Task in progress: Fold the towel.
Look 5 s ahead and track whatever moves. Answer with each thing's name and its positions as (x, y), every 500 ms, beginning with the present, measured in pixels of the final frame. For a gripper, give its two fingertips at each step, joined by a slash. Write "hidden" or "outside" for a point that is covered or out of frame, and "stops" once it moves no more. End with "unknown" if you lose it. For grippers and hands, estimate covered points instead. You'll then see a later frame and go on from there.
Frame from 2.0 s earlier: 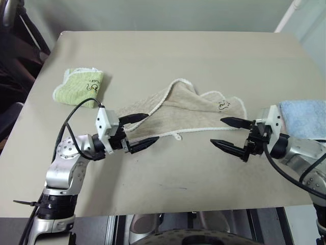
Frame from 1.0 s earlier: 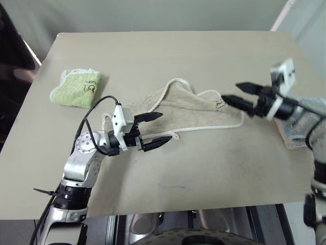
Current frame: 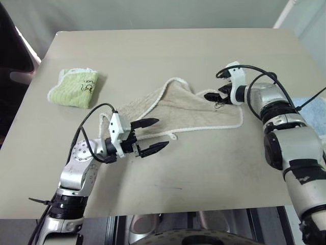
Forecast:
beige towel: (176, 111) (176, 111) (176, 109) (177, 105) (182, 85) (195, 66) (196, 62) (199, 62) (199, 57) (201, 53) (201, 53)
left gripper: (159, 120)/(169, 142) (154, 120)/(164, 142) (139, 111)/(150, 132) (121, 100)/(133, 121) (117, 114)/(128, 134) (133, 102)/(144, 123) (133, 97)/(144, 118) (142, 101)/(149, 125) (140, 102)/(146, 125) (142, 104)/(148, 123) (147, 111)/(150, 120)
right gripper: (218, 89)/(204, 96) (212, 91)/(204, 97) (211, 79)/(207, 82) (212, 62)/(210, 64) (230, 16)/(228, 18) (232, 0)/(231, 0) outside outside outside outside outside

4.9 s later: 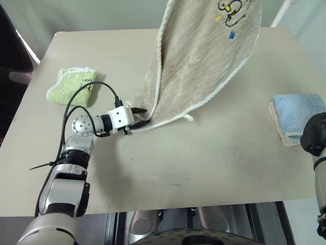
beige towel: (200, 53) (202, 53) (203, 54) (201, 69) (198, 78) (196, 58) (202, 45) (187, 90) (181, 119) (182, 130) (182, 138)
left gripper: (147, 110)/(150, 121) (147, 113)/(148, 118) (146, 112)/(146, 114) (133, 66)/(134, 68) (119, 23)/(120, 24) (102, 23)/(103, 24) (105, 21)/(106, 23) (106, 80)/(106, 81) (105, 118)/(105, 120) (103, 131)/(103, 133) (99, 136)/(99, 138)
right gripper: outside outside outside outside (271, 32)/(270, 34) (284, 43)/(283, 45) (300, 12)/(298, 13) (271, 86)/(269, 88) (263, 128)/(262, 129) (267, 141)/(265, 143) (262, 160)/(260, 161)

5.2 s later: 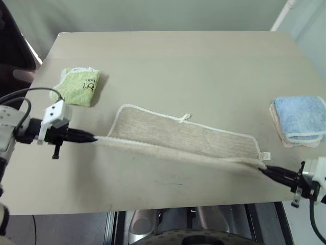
beige towel: (182, 141) (187, 138) (189, 137) (191, 137) (193, 136) (193, 136) (193, 136) (195, 137) stops
left gripper: (97, 138)/(97, 140) (112, 120)/(112, 121) (123, 111)/(123, 112) (125, 107)/(126, 109) (127, 105)/(128, 108) (128, 101)/(130, 104) (120, 82)/(130, 103) (156, 90)/(162, 115) (191, 111)/(196, 135) (205, 122)/(208, 148) (200, 124)/(205, 148)
right gripper: (260, 167)/(258, 168) (269, 144)/(267, 145) (266, 144)/(264, 145) (267, 141)/(261, 145) (270, 137)/(258, 145) (277, 129)/(257, 141) (281, 129)/(262, 138) (277, 145)/(272, 142) (271, 163)/(267, 157) (250, 180)/(248, 166) (266, 171)/(263, 152)

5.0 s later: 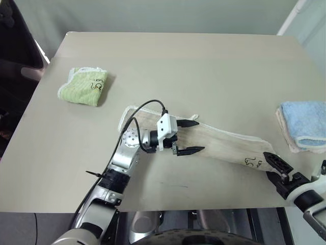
beige towel: (195, 137) (201, 139) (208, 140) (214, 142) (207, 141) (200, 140) (195, 140) (193, 139) stops
left gripper: (200, 124)/(205, 148) (198, 120)/(204, 144) (196, 116)/(203, 139) (194, 113)/(201, 136) (196, 113)/(202, 136) (197, 113)/(202, 137) (198, 113)/(202, 137) (196, 112)/(201, 136) (196, 112)/(200, 136) (194, 108)/(200, 132) (201, 101)/(206, 127)
right gripper: (266, 171)/(263, 152) (269, 159)/(267, 145) (271, 146)/(269, 138) (269, 136)/(268, 135) (247, 140)/(246, 140) (225, 144)/(223, 145) (210, 148)/(209, 149) (205, 152)/(204, 153) (208, 142)/(202, 151) (216, 132)/(205, 146) (225, 128)/(216, 139)

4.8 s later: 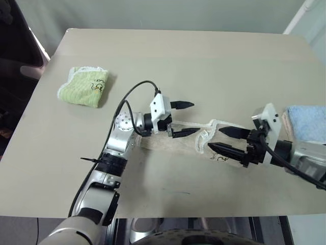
left gripper: (195, 105)/(200, 129) (211, 96)/(215, 124) (221, 106)/(222, 134) (230, 117)/(230, 145) (227, 122)/(228, 141) (226, 132)/(226, 141) (221, 141)/(221, 142) (209, 124)/(210, 128) (197, 107)/(199, 114) (162, 109)/(170, 117) (142, 127)/(147, 129)
right gripper: (219, 129)/(207, 144) (234, 127)/(230, 131) (237, 123)/(235, 126) (240, 119)/(239, 120) (237, 120)/(235, 121) (231, 122)/(230, 124) (227, 127)/(226, 128) (221, 121)/(219, 122) (215, 116)/(213, 117) (200, 112)/(199, 114) (198, 114)/(193, 124)

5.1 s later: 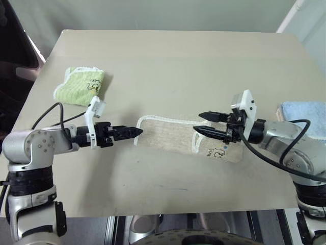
beige towel: (190, 138) (190, 138) (190, 138) (192, 137) (187, 136) (184, 135) (192, 134) (208, 131) (215, 135) (221, 140) (222, 143)
left gripper: (139, 131)/(143, 131) (140, 140)/(144, 139) (141, 145)/(145, 143) (145, 144)/(152, 138) (143, 141)/(144, 139) (140, 135)/(141, 134) (160, 129)/(161, 128) (204, 130)/(205, 131) (223, 144)/(224, 145) (237, 155)/(238, 156) (239, 157)/(245, 166)
right gripper: (198, 115)/(193, 127) (200, 114)/(192, 128) (202, 113)/(193, 128) (202, 114)/(193, 129) (205, 113)/(195, 127) (210, 116)/(200, 130) (220, 122)/(210, 137) (237, 126)/(226, 141) (262, 135)/(248, 147) (269, 138)/(254, 149) (270, 138)/(255, 149)

